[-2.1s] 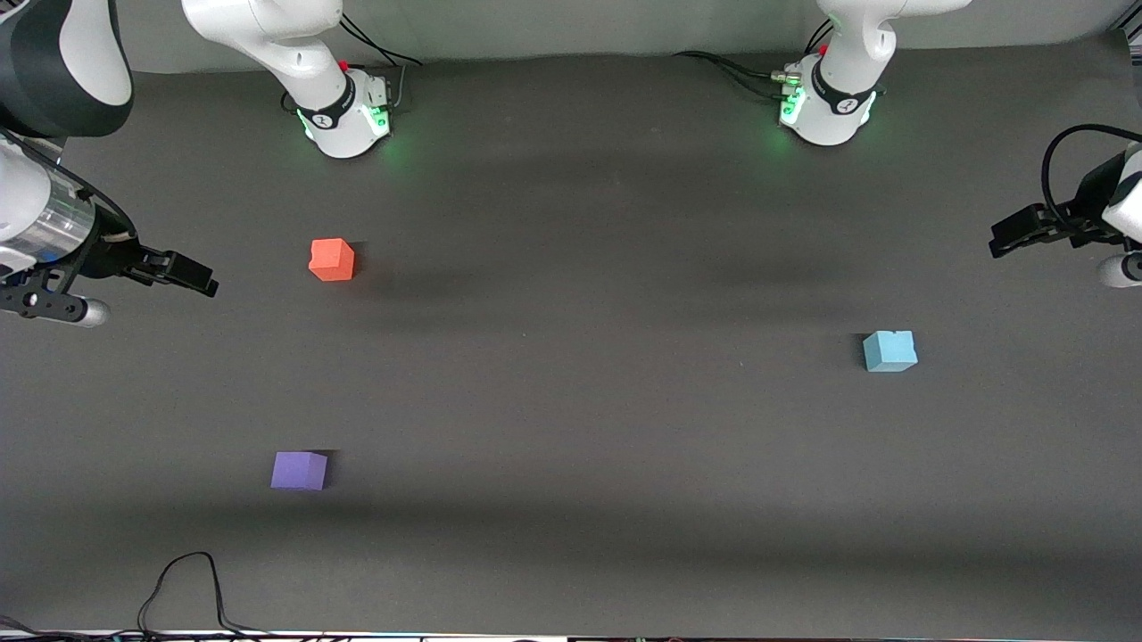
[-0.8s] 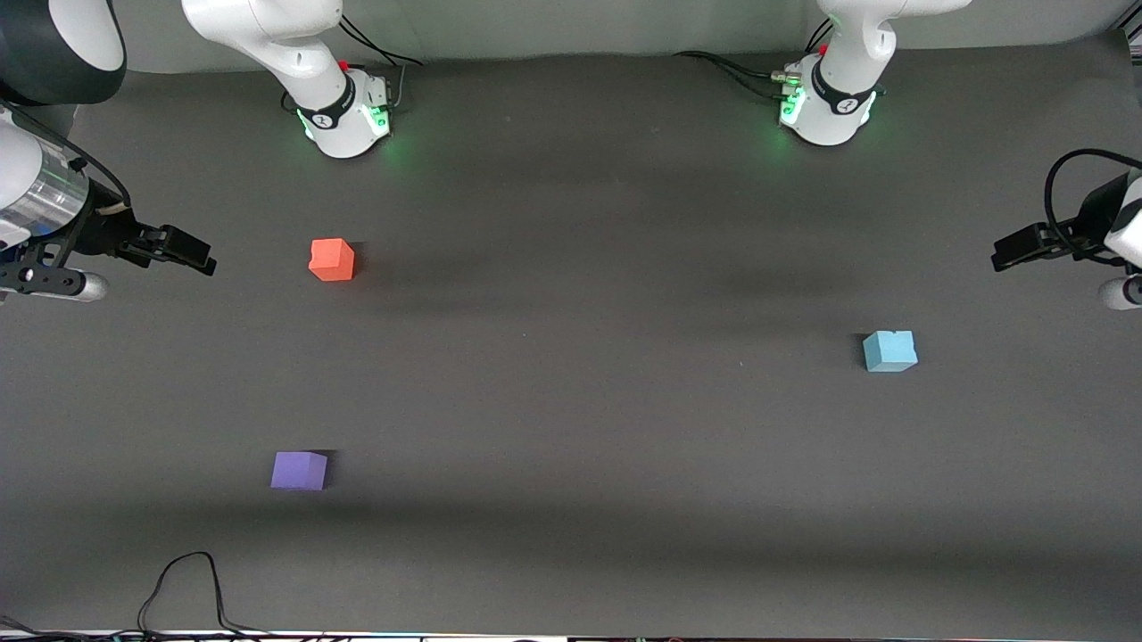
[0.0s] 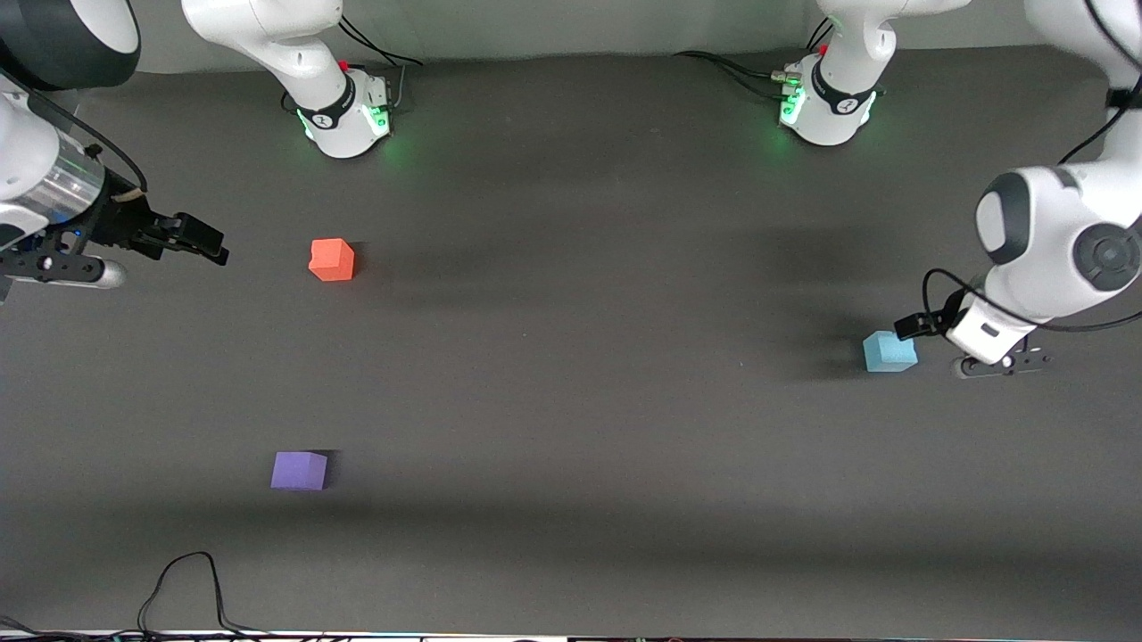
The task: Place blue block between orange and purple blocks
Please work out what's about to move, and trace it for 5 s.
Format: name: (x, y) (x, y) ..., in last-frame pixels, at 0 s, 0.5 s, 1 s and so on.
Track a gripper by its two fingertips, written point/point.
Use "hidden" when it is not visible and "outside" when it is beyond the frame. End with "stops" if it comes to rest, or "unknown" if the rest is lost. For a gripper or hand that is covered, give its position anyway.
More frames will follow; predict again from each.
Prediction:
light blue block: (890, 351) (890, 351) (890, 351) (891, 351) (913, 325) (943, 267) (746, 278) hidden (562, 328) hidden hidden
robot's left gripper: (903, 335)/(956, 329) (877, 353)/(925, 347) (863, 354)/(908, 348) (867, 355)/(896, 351) (884, 337)/(916, 334) (920, 264)/(961, 260) (717, 280)/(755, 271) (551, 309)/(582, 301) (545, 326)/(572, 320) (539, 335)/(582, 325) (606, 344)/(660, 330)
robot's right gripper: (164, 254)/(223, 259) (140, 248)/(201, 253) (137, 249)/(198, 252) (142, 249)/(203, 253) (144, 249)/(205, 253) (146, 252)/(207, 256) (153, 251)/(212, 255) (148, 251)/(207, 255) (154, 254)/(213, 258) (220, 280)/(281, 279) (325, 313)/(386, 315)

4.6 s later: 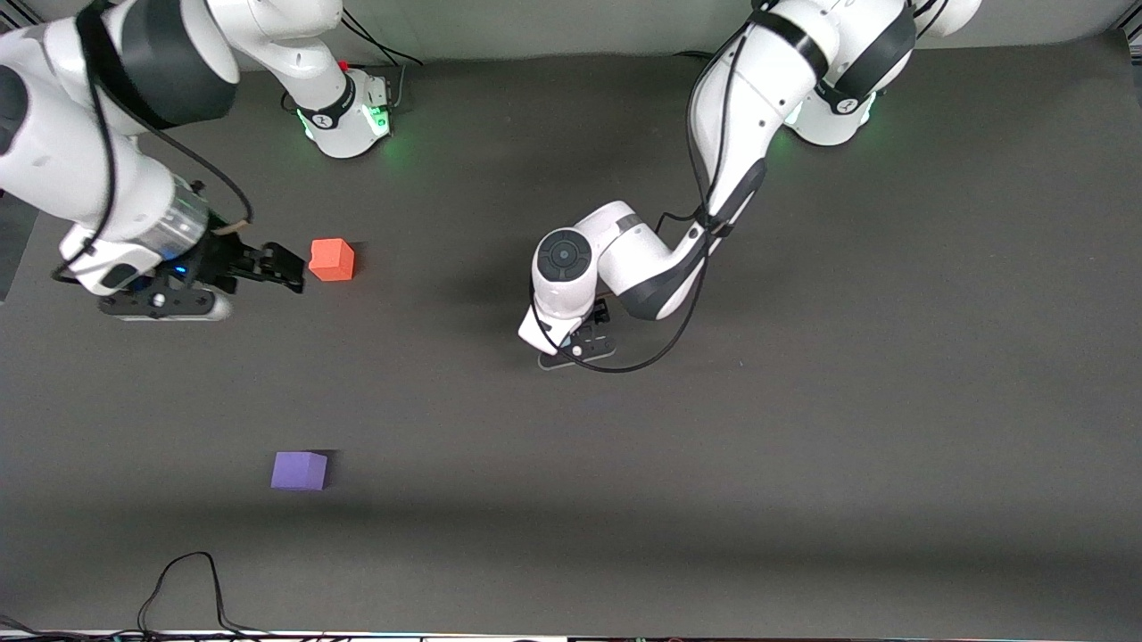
light blue block: hidden hidden (562, 328) hidden (562, 328) (544, 344) (507, 356) (435, 358) (362, 361) (324, 363) (321, 364)
robot's left gripper: (544, 338)/(589, 327) (639, 346)/(696, 333) (849, 336)/(917, 326) (946, 286)/(1019, 276) (965, 271)/(1034, 259) (975, 269)/(1045, 256) stops
robot's right gripper: (238, 287)/(299, 287) (360, 320)/(419, 323) (506, 333)/(560, 333) (542, 335)/(591, 332) (540, 333)/(586, 330) (545, 337)/(574, 335) (478, 364)/(509, 365) (323, 364)/(355, 367) (318, 366)/(346, 369) (305, 369)/(333, 372) (281, 364)/(328, 370)

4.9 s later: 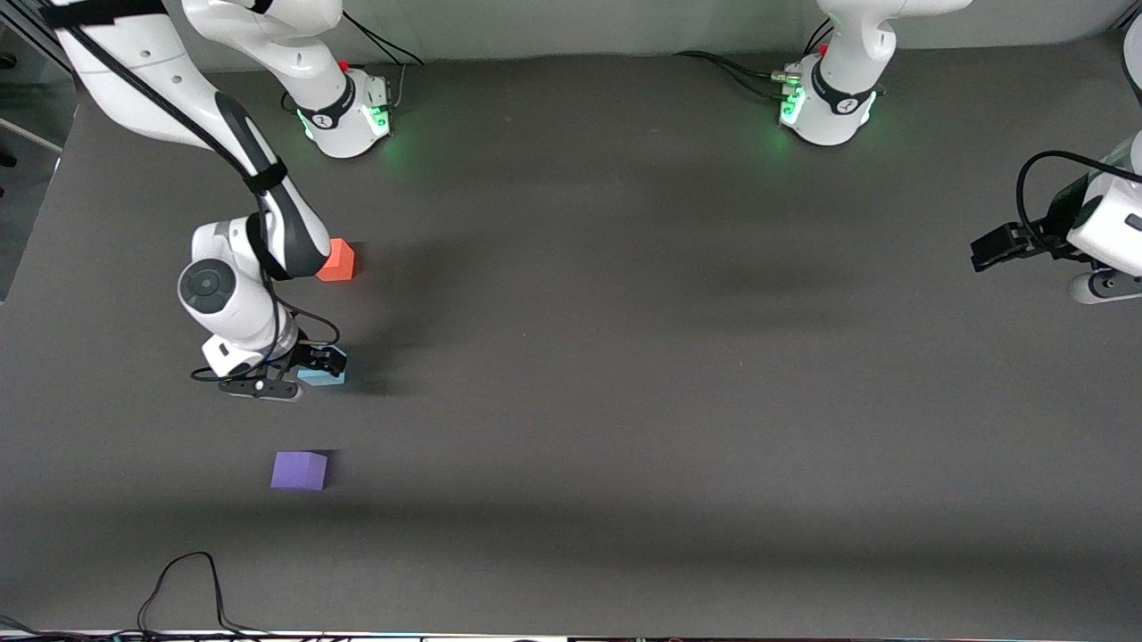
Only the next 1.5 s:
robot's right gripper: (290, 367)/(334, 372) (232, 344)/(284, 353) (157, 264)/(217, 273) (152, 254)/(211, 262)

